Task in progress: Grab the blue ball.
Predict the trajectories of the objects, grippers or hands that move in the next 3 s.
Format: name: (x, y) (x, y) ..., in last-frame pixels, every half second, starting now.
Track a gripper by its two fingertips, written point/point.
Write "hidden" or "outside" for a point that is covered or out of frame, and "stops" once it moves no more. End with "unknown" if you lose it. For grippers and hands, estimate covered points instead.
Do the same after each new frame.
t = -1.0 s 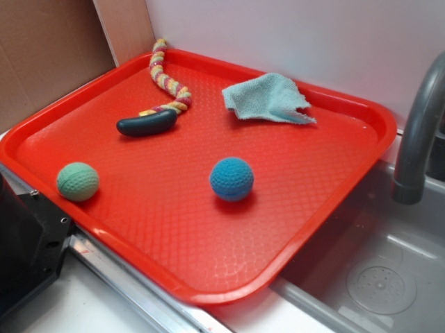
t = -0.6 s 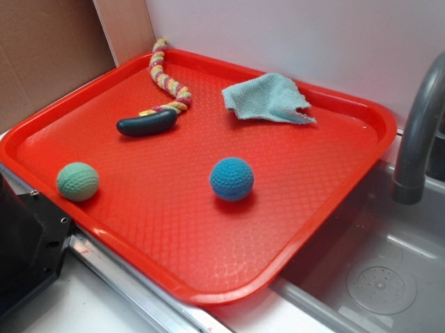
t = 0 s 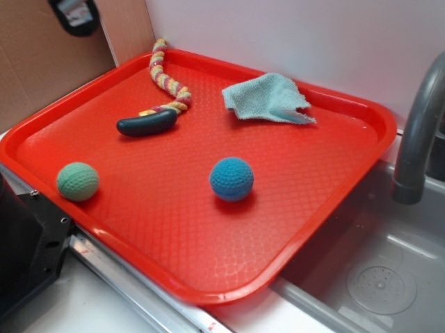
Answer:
blue ball: (232, 179) (232, 179) (232, 179) (232, 178) (232, 171) (226, 159) (192, 80)
robot's right gripper: outside/(106, 24) (192, 35)/(186, 68) (236, 82)/(228, 120) (251, 156)/(246, 196) (249, 173)/(248, 209) (241, 175)/(241, 197) (209, 85)/(223, 101)

